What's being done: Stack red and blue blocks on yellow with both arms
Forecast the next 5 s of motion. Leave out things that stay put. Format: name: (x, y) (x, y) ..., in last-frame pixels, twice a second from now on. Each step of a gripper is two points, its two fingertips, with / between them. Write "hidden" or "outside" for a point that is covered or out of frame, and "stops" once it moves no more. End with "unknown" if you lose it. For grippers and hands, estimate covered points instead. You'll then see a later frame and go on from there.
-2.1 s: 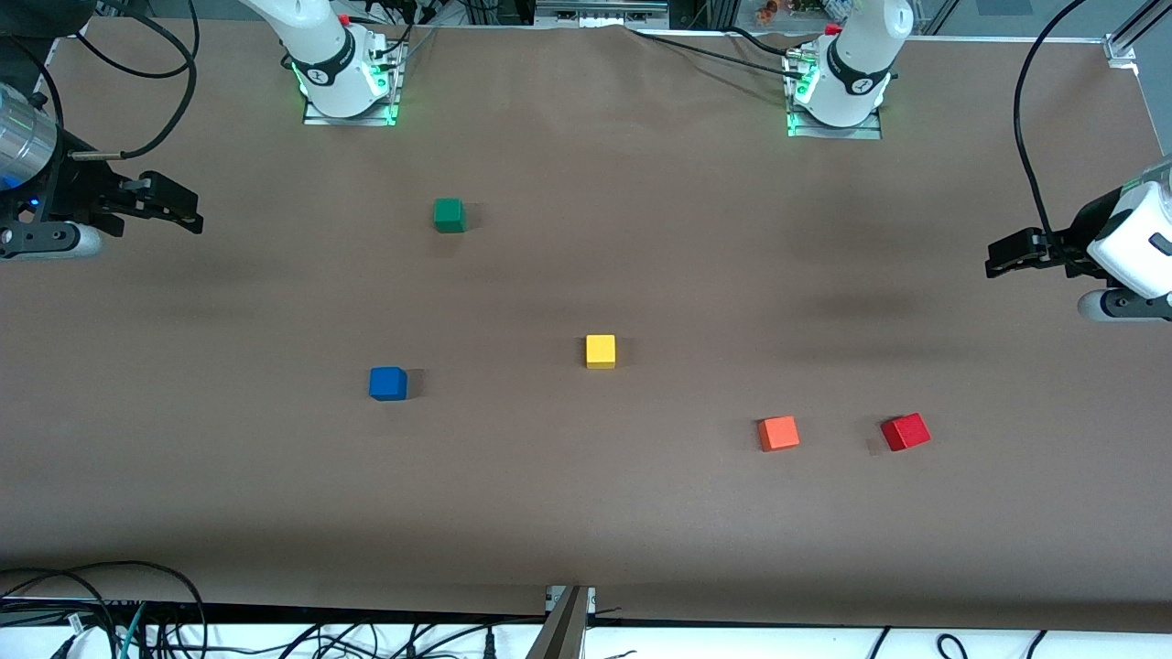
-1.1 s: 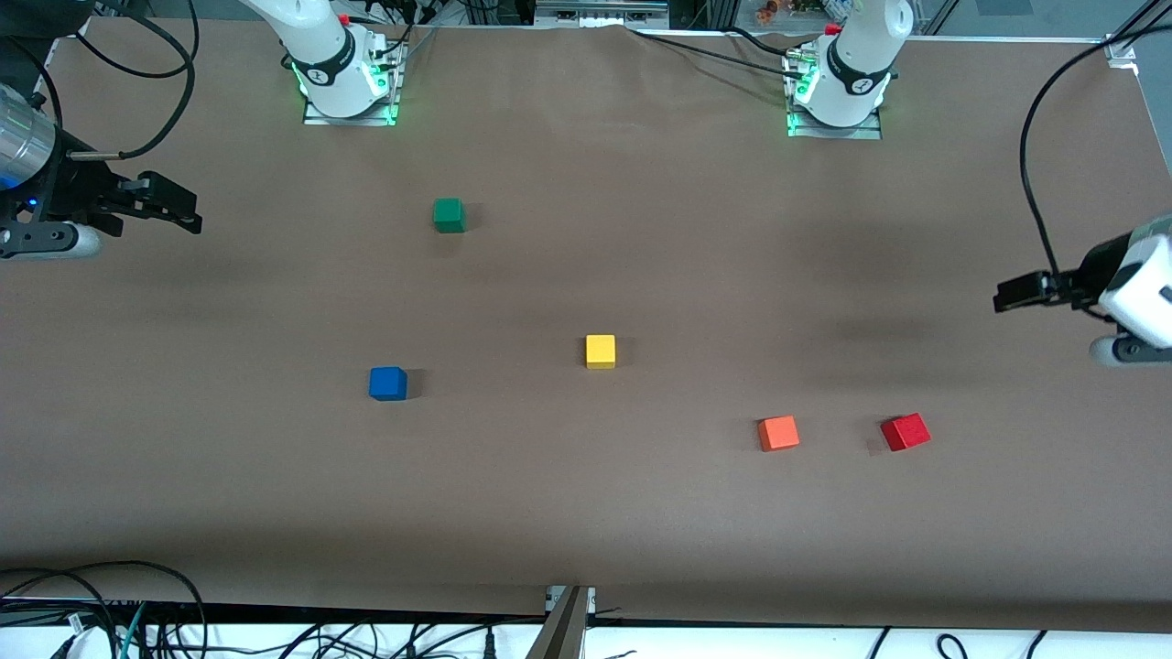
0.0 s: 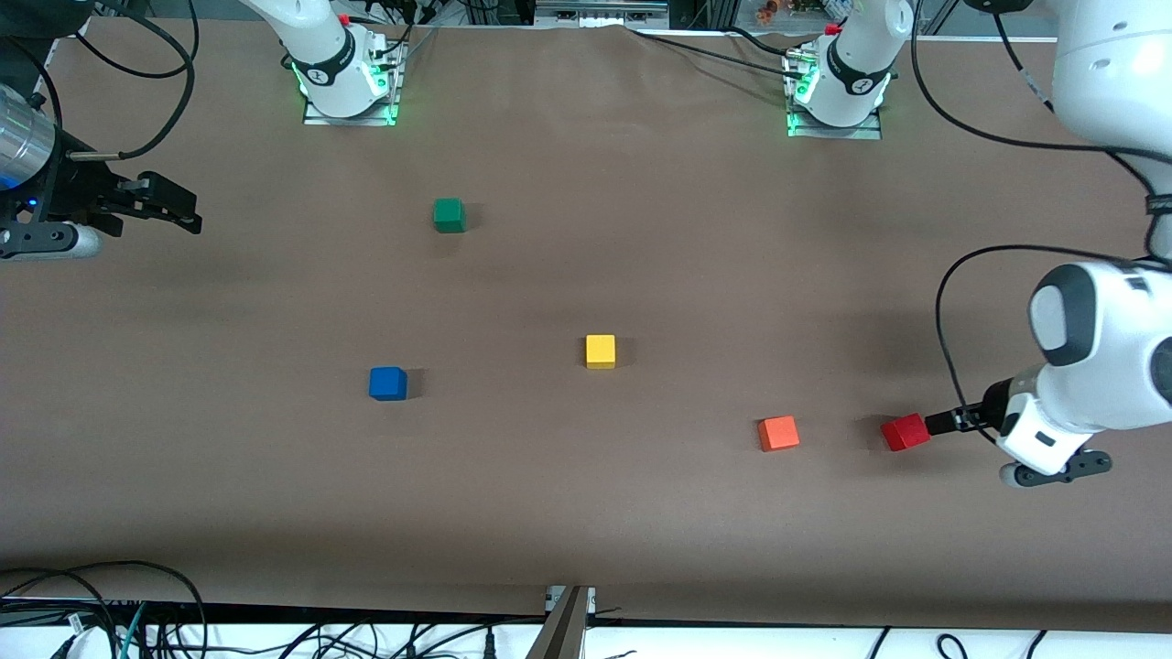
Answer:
red block: (905, 432) (905, 432) (905, 432) (905, 432) (900, 433) (856, 437) (763, 403) (661, 357) (618, 342) (604, 342) (600, 343)
robot's left gripper: (928, 427)/(981, 417) (897, 418)/(942, 405) (886, 424)/(930, 409) (881, 432)/(924, 418) (891, 436)/(916, 428) (854, 446)/(883, 441) (710, 391)/(742, 390) (613, 342)/(644, 345) (590, 332)/(620, 334) stops
robot's right gripper: (123, 229)/(195, 227) (123, 229)/(196, 227) (123, 229)/(196, 227) (123, 229)/(195, 227) (134, 240)/(205, 237) (181, 271)/(247, 266) (279, 341)/(338, 333) (337, 379)/(388, 375) (354, 386)/(400, 383) (367, 384)/(399, 382) (356, 377)/(385, 375)

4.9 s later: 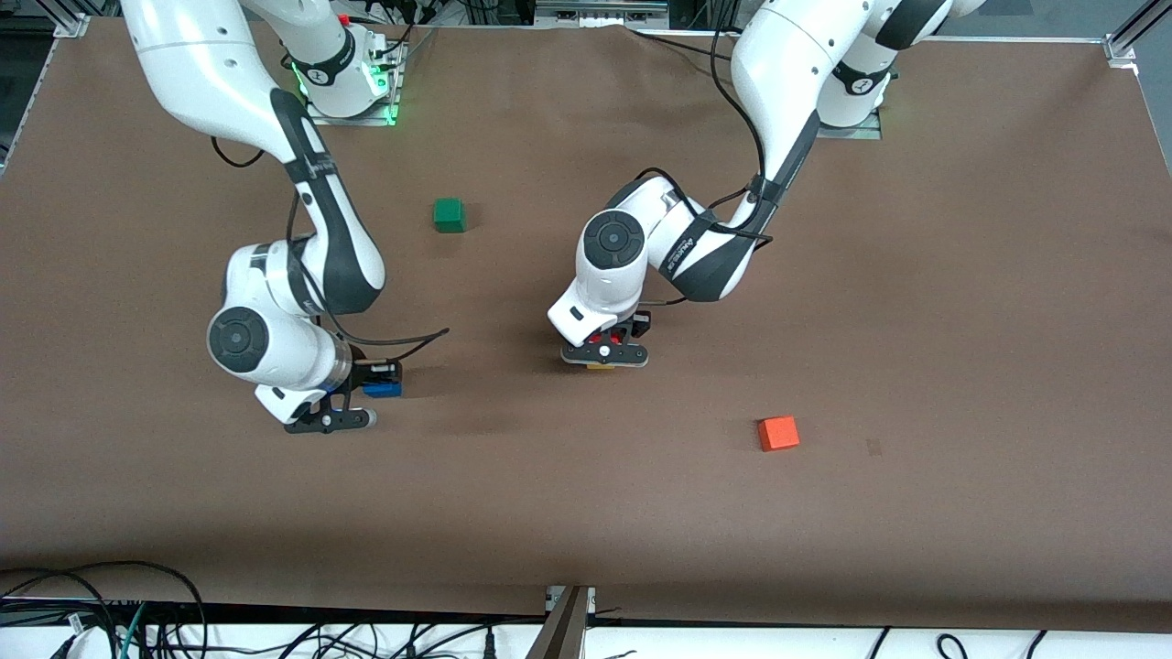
blue block: (383, 379) (367, 368) (367, 368) (376, 364) (446, 348) (553, 334) (598, 333) stops
robot's left gripper: (586, 335)/(616, 337) (580, 337)/(610, 339) (582, 339)/(612, 341) (576, 342)/(628, 342) (669, 380)/(729, 376) (846, 386)/(914, 379) (981, 341)/(1056, 332) (989, 288)/(1060, 279) (974, 277)/(1044, 271) stops
robot's right gripper: (362, 381)/(391, 379) (344, 368)/(377, 365) (345, 366)/(378, 363) (355, 363)/(388, 361) (424, 345)/(458, 347) (538, 327)/(570, 332) (590, 326)/(620, 331) (581, 332)/(611, 337) (576, 331)/(607, 335) (580, 322)/(612, 326) (572, 317)/(612, 323)

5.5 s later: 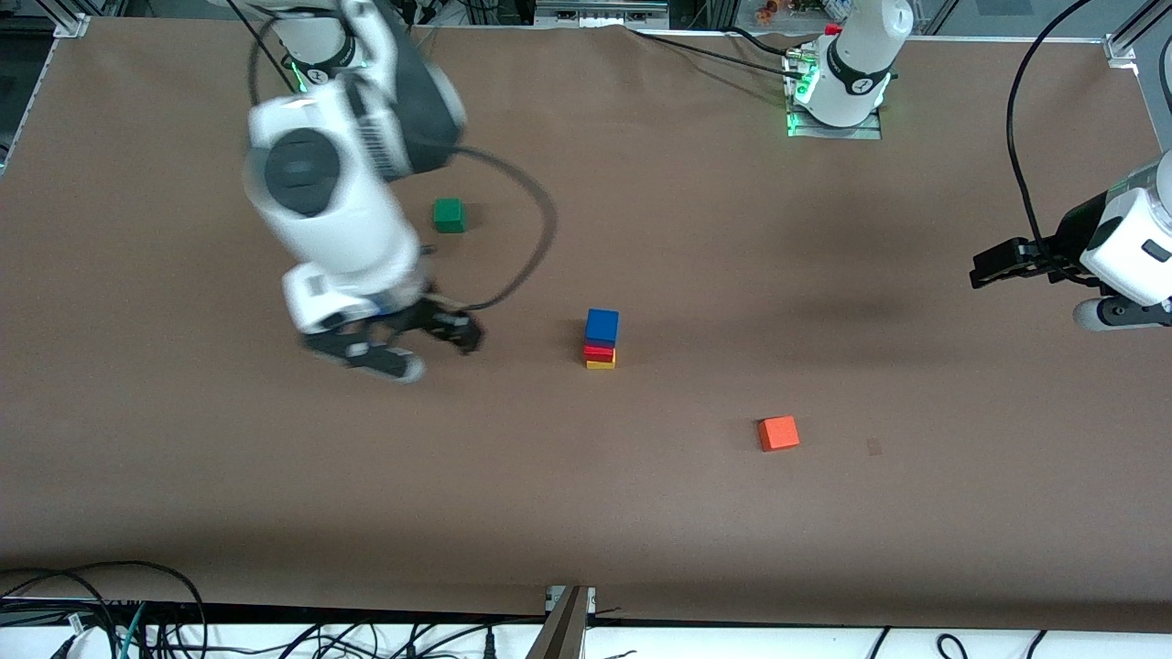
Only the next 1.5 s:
robot's right gripper: (405, 329)/(464, 349) (223, 291)/(286, 308) (156, 224)/(216, 237) (135, 217)/(201, 221)

